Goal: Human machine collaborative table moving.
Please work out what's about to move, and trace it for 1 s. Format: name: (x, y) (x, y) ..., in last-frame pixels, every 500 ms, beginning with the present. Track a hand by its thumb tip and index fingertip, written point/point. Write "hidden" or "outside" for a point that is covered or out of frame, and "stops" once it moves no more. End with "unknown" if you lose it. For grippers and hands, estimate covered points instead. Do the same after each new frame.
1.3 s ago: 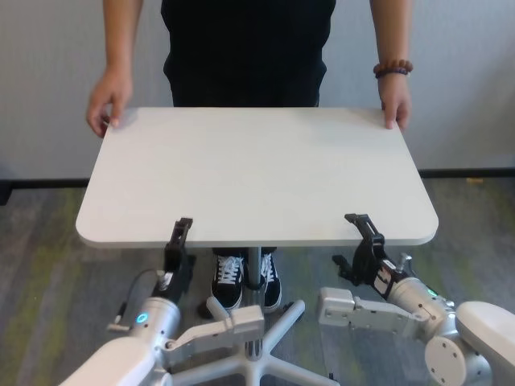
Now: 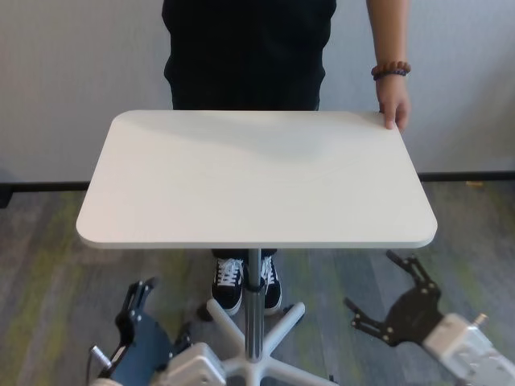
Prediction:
hand on the right: (389, 128)/(402, 131) (374, 131)/(406, 142) (359, 135)/(404, 143)
robot's left gripper: (166, 297) (171, 329) (164, 342)
robot's right gripper: (371, 286) (373, 329) (373, 356)

